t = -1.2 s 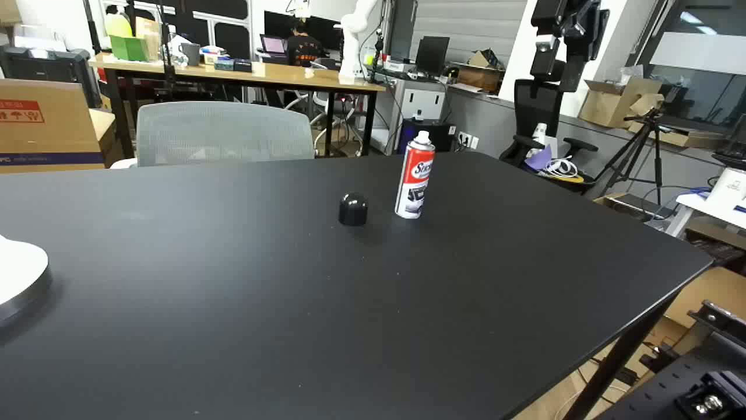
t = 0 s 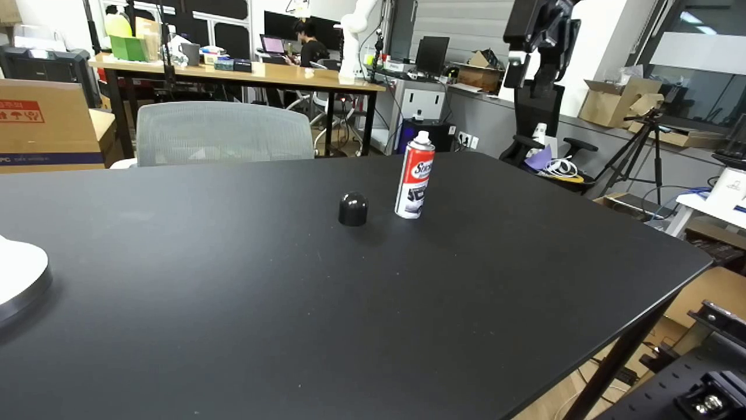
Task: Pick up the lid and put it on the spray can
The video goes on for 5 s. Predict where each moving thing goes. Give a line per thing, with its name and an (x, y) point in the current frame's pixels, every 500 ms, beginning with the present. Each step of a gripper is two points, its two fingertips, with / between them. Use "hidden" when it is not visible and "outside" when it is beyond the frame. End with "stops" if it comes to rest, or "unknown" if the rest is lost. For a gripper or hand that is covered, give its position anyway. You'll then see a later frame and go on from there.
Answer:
gripper: (538, 97)/(513, 89) (451, 127)/(423, 132) (402, 145)/(375, 158) (380, 142)/(353, 155) (378, 128)/(350, 141) (376, 139)/(348, 151) (378, 163)/(353, 174) (381, 169)/(360, 183) (375, 190)/(364, 210) (359, 190)/(347, 211) (344, 204)/(335, 214)

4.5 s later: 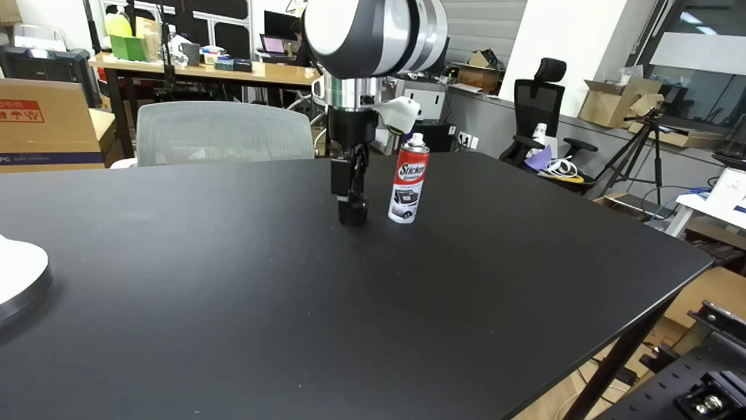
black dome lid: (353, 210) (348, 214) (354, 187) (362, 154) (390, 91) (412, 97) (409, 114) (412, 121) (415, 129) (417, 135) (416, 135)
gripper: (358, 192)/(346, 211) (344, 203)/(335, 213) (344, 190)/(335, 199) (356, 146)/(347, 151) (383, 86)/(374, 88) (407, 93)/(398, 95) (405, 109)/(396, 112) (407, 123)/(398, 127) (415, 128)/(405, 133) (415, 128)/(404, 132) (412, 127)/(399, 130)

